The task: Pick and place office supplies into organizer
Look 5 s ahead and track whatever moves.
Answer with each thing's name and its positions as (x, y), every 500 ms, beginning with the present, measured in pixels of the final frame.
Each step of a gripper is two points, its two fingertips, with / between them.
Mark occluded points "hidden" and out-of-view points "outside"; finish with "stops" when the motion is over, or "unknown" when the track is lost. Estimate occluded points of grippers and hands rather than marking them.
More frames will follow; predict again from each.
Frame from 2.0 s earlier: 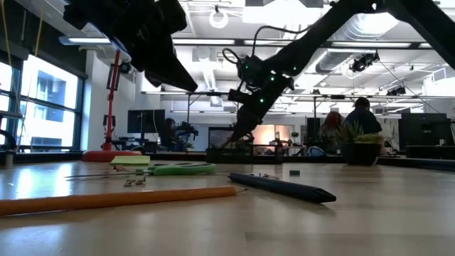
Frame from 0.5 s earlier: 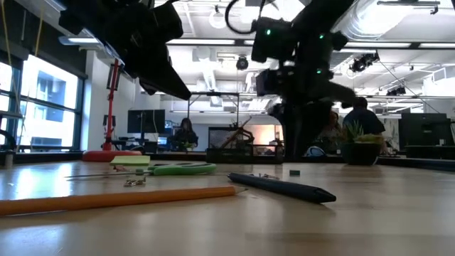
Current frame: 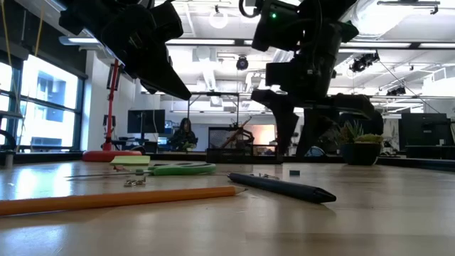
small green eraser: (294, 173) (294, 173) (298, 173) (303, 171) (306, 169) hidden hidden hidden hidden hidden hidden
robot's left gripper: (190, 97)/(190, 97) (189, 98)/(189, 98) (189, 98)/(189, 98) (189, 98)/(188, 98) (189, 98)/(189, 98) (189, 97)/(189, 97) (190, 98)/(190, 97) (189, 99)/(189, 99) (175, 112)/(175, 112) (178, 113)/(178, 113) (170, 127)/(171, 129)
robot's right gripper: (298, 159)/(283, 155) (303, 175)/(287, 171) (307, 175)/(293, 173) (306, 175)/(305, 175) (301, 162)/(301, 162) (234, 130)/(234, 130) (230, 123)/(230, 123) (232, 134)/(231, 133) (241, 136)/(240, 137) (282, 155)/(278, 157) (303, 139)/(302, 140)

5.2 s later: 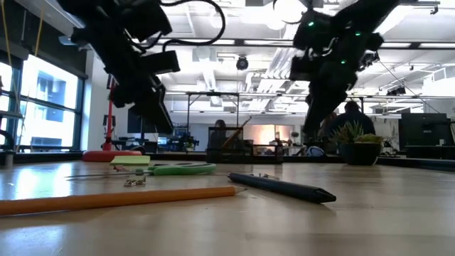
dark rectangular block: hidden hidden hidden (171, 157) (194, 137) (215, 121) (220, 132) (220, 144) hidden hidden hidden
robot's left gripper: (173, 131)/(171, 133) (168, 162)/(166, 164) (162, 170)/(160, 171) (157, 171)/(156, 173) (176, 152)/(176, 153) (216, 110)/(216, 110) (218, 135)/(218, 135) (220, 142)/(221, 144) (205, 138)/(208, 140) (190, 139)/(193, 138) (195, 142)/(200, 141)
robot's right gripper: (306, 131)/(305, 133) (315, 138)/(312, 139) (317, 145)/(314, 145) (317, 145)/(314, 146) (316, 146)/(313, 146) (315, 145)/(312, 145) (314, 145)/(312, 145) (317, 148)/(314, 148) (318, 149)/(315, 149) (319, 149)/(316, 150) (322, 149)/(319, 149)

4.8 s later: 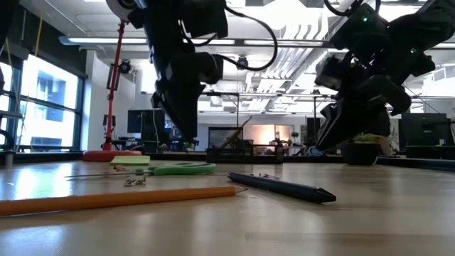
green-handled scissors: (156, 171) (156, 171) (157, 171) (158, 171) (207, 124) (246, 152) (253, 163) stops
robot's left gripper: (191, 138)/(194, 137) (183, 163)/(191, 163) (182, 171)/(193, 173) (186, 175)/(189, 177) (226, 127)/(229, 128) (264, 88)/(264, 88) (244, 124)/(245, 124) (238, 146)/(247, 148) (254, 143)/(263, 144) (226, 163)/(230, 165) (217, 162)/(220, 164)
robot's right gripper: (321, 149)/(318, 149) (322, 149)/(319, 149) (322, 149)/(319, 149) (322, 149)/(319, 149) (322, 149)/(319, 149) (323, 150)/(320, 151) (320, 149)/(318, 149) (313, 143)/(311, 143) stops

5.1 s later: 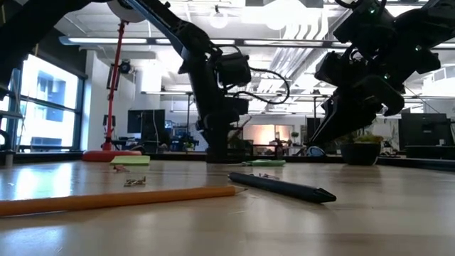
green-handled scissors: (252, 164) (251, 163) (251, 163) (251, 163) (251, 163) (251, 163) (251, 163) (251, 163) (251, 163) (252, 161) (253, 146)
robot's left gripper: (221, 159)/(224, 161) (211, 166)/(213, 167) (207, 161)/(208, 162) (225, 168)/(226, 169) (207, 173)/(208, 174) (227, 135)/(227, 135) (216, 114)/(216, 114) (192, 130)/(192, 130) stops
robot's right gripper: (315, 144)/(312, 145) (315, 145)/(313, 145) (316, 146)/(314, 146) (317, 146)/(315, 147) (319, 147)/(317, 148) (306, 140)/(305, 139) (287, 137)/(286, 134) (282, 160)/(279, 157) (277, 159)/(274, 157) (282, 168)/(279, 167) (285, 149)/(285, 149)

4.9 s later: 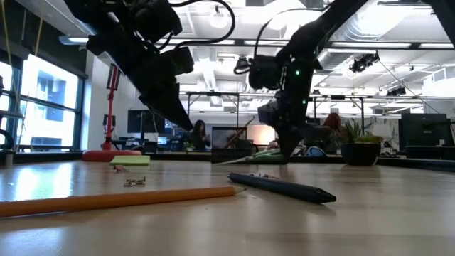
green-handled scissors: (255, 158) (251, 109) (254, 103) (251, 119) (246, 123) (241, 128) (240, 129) (238, 129) (236, 130) stops
robot's left gripper: (191, 130)/(191, 130) (192, 124)/(192, 124) (190, 110)/(190, 110) (189, 110)/(189, 110) (188, 111)/(188, 111) (185, 113)/(185, 113) (189, 108)/(189, 108) (188, 109)/(188, 109) (188, 109)/(188, 109) (188, 110)/(188, 110) (183, 114)/(183, 114)
robot's right gripper: (286, 157)/(285, 157) (278, 107)/(277, 107) (280, 88)/(279, 88) (274, 107)/(273, 106) (263, 106)/(258, 102) (265, 96)/(264, 92) (262, 122)/(262, 122) (241, 156)/(243, 157) (233, 152)/(235, 152) (229, 144)/(230, 145) (229, 147)/(230, 148)

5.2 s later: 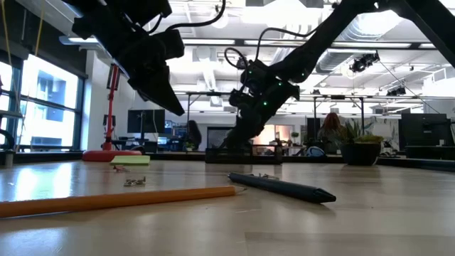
pink binder clip: (120, 169) (120, 169) (120, 169) (120, 169) (120, 169) (120, 169) (120, 169) (120, 169) (121, 169) (133, 164) (153, 158)
robot's left gripper: (182, 115)/(182, 115) (143, 133)/(143, 133) (134, 137)/(122, 139) (128, 154)/(106, 159) (122, 169)/(111, 170) (123, 168)/(114, 169) (126, 168)/(114, 169) (124, 168)/(113, 169) (125, 170)/(113, 170) (123, 177)/(112, 179) (134, 168)/(133, 169)
robot's right gripper: (226, 146)/(227, 147) (261, 135)/(259, 138) (304, 140)/(298, 144) (334, 148)/(327, 151) (332, 119)/(326, 122) (335, 120)/(329, 122) (336, 120)/(330, 122) (338, 124)/(332, 126) stops

